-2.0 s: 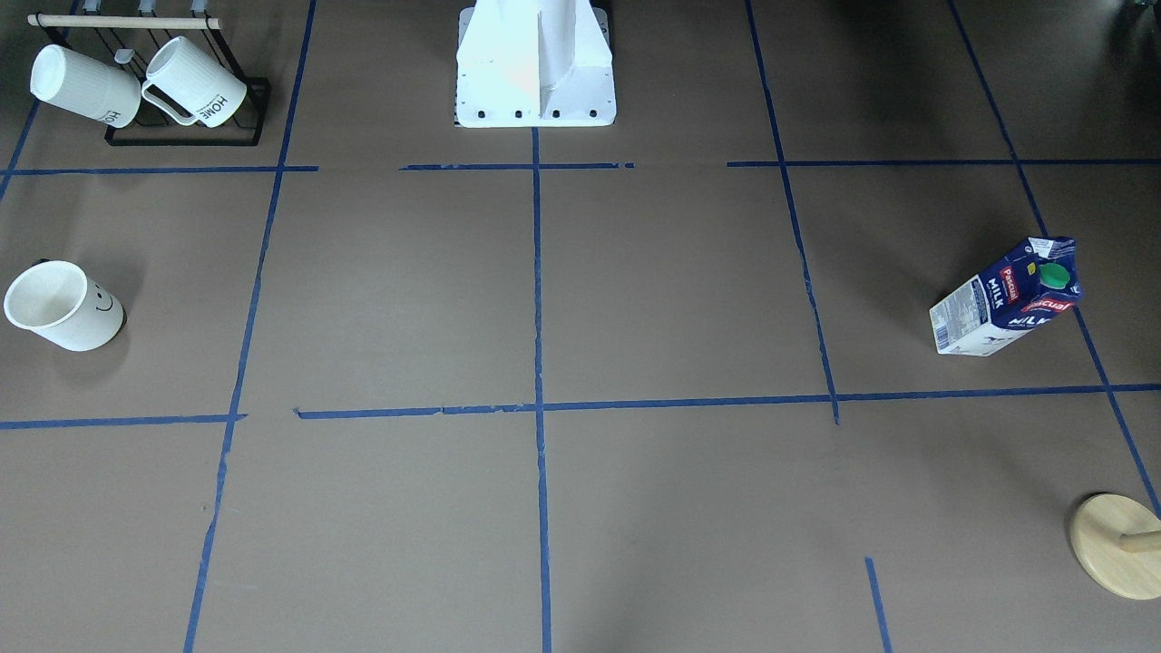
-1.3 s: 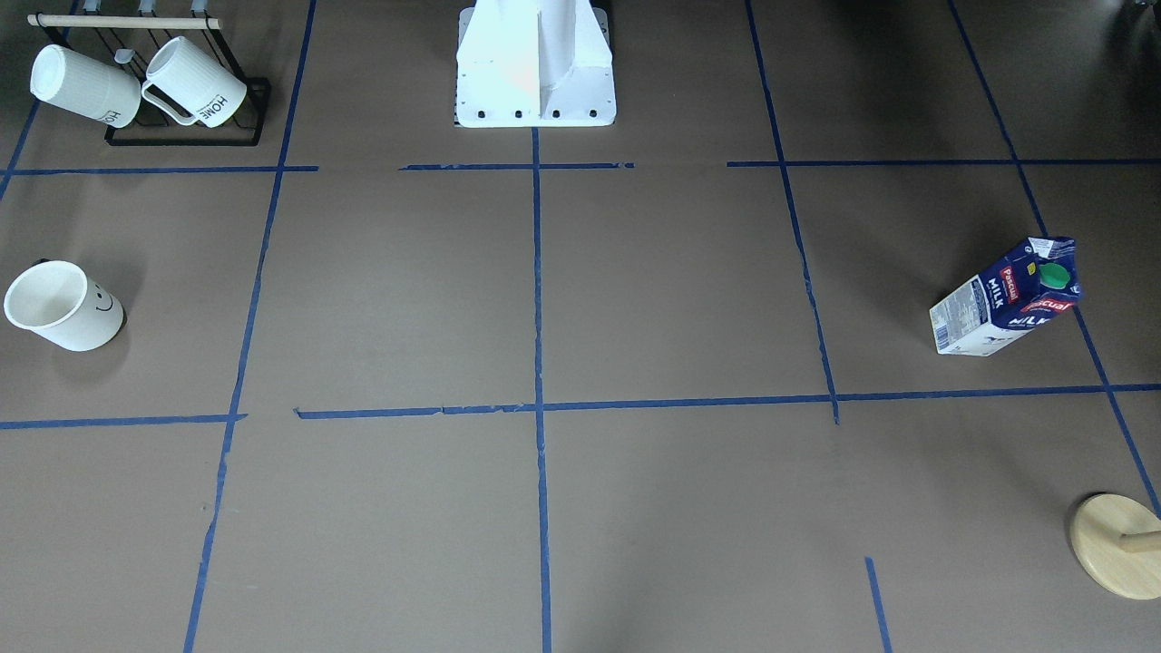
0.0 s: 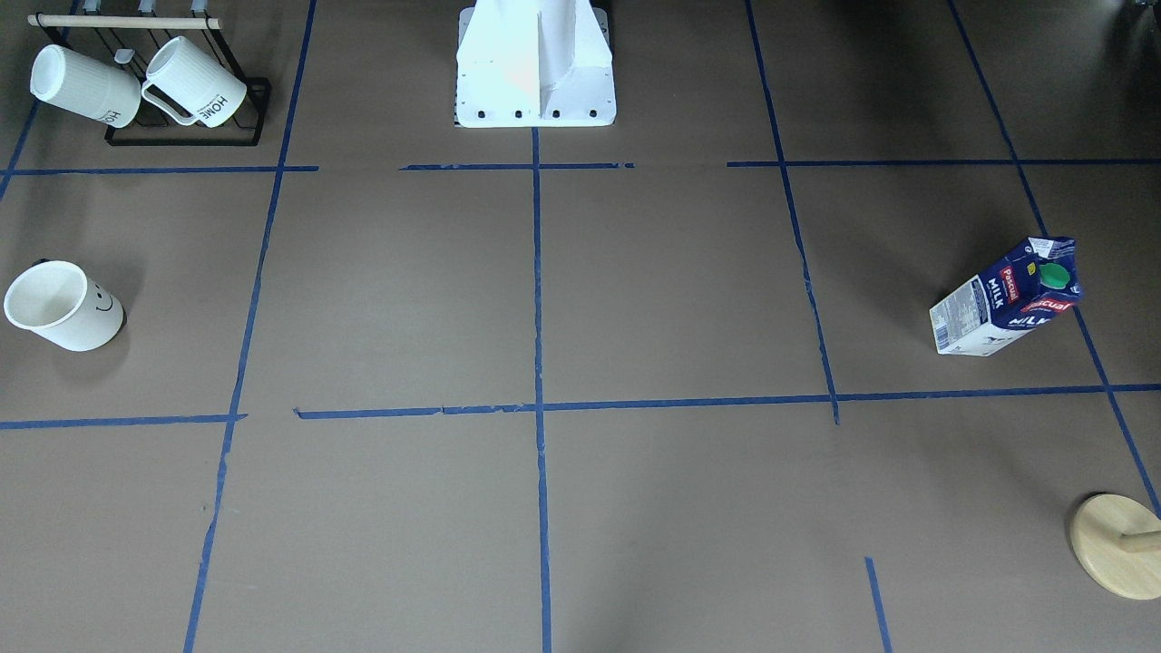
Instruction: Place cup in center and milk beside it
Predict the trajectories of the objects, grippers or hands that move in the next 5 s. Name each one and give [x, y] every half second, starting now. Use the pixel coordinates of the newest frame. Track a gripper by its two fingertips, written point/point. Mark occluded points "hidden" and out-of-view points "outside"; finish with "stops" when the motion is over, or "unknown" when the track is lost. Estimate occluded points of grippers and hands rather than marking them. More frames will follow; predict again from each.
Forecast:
white cup with dark handle: [64, 305] [64, 305] [64, 305] [69, 304] [87, 302] [256, 291] [425, 279] [486, 304] [512, 327] [522, 337] [524, 339]
robot's left gripper: outside outside outside outside outside outside outside outside outside outside outside/[1110, 192]
robot's right gripper: outside outside [35, 286]/outside [45, 302]/outside [47, 305]/[42, 306] [181, 281]/[176, 282] [399, 271]/[394, 270] [465, 297]/[461, 296] [492, 324]/[488, 323] [510, 326]/[497, 320] [446, 297]/[391, 278]

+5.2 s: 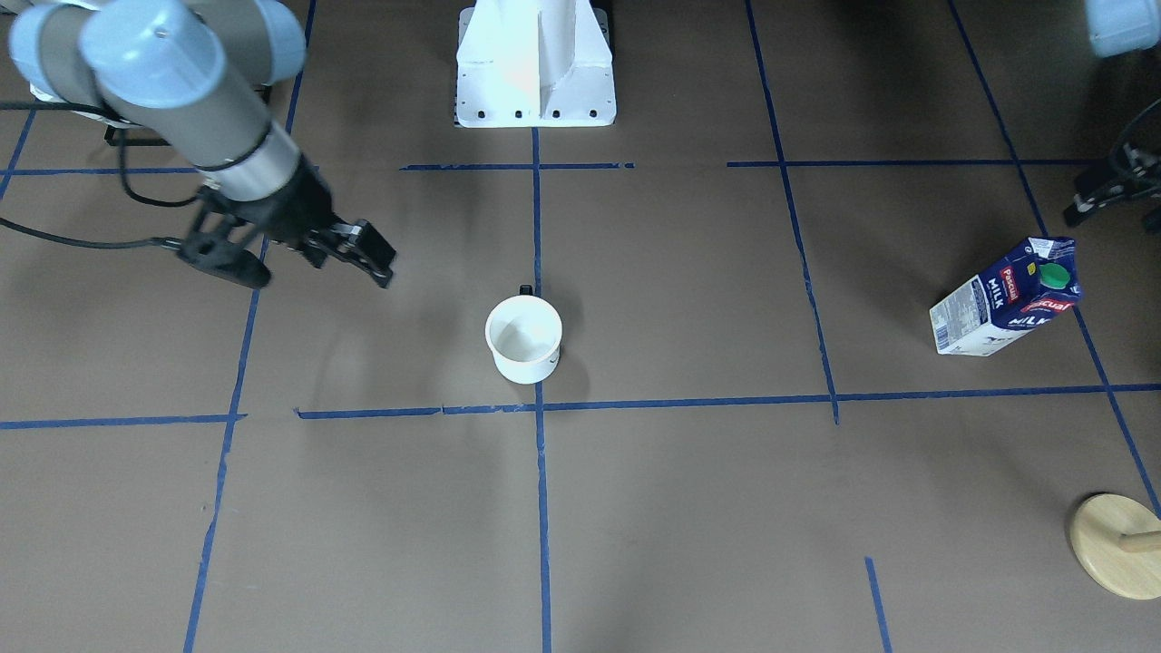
blue and white milk carton: [1005, 299] [1005, 299] [1005, 299] [983, 305] [882, 313] [704, 316] [609, 325] [589, 328] stops
robot's left gripper: [1147, 226]/[1073, 220] [1090, 273]/[1021, 268] [1067, 282]/[1000, 277] [1038, 286]/[990, 284] [933, 288]/[903, 287] [725, 294]/[693, 292] [619, 309]/[587, 309] [603, 312]/[572, 313] [605, 310]/[559, 312] [664, 268]/[584, 268] [850, 213]/[771, 203]
robot's right gripper: [389, 282]/[329, 264] [344, 267]/[282, 253] [345, 266]/[283, 251] [350, 263]/[288, 250] [337, 251]/[275, 238] [300, 242]/[239, 228] [274, 233]/[213, 221] [273, 234]/[211, 222] [273, 235]/[211, 223] [241, 232]/[177, 222] [80, 222]/[8, 220]

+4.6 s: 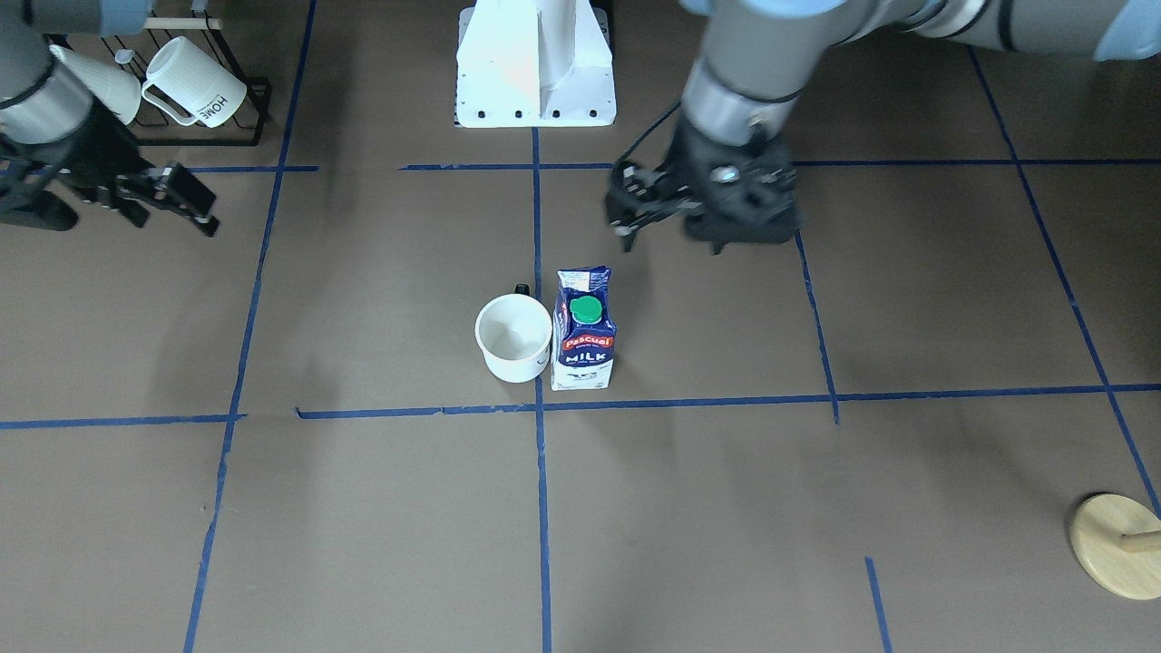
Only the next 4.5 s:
robot's left gripper: [706, 252]/[625, 250] [909, 211]/[830, 198] [1158, 217]/[1072, 197] outside outside/[1158, 182] outside/[1158, 178] outside/[1154, 167] outside/[1150, 160] outside/[1146, 152] outside/[1144, 145]
robot's right gripper: [212, 230]/[146, 222] [33, 217]/outside outside outside outside outside outside outside outside outside

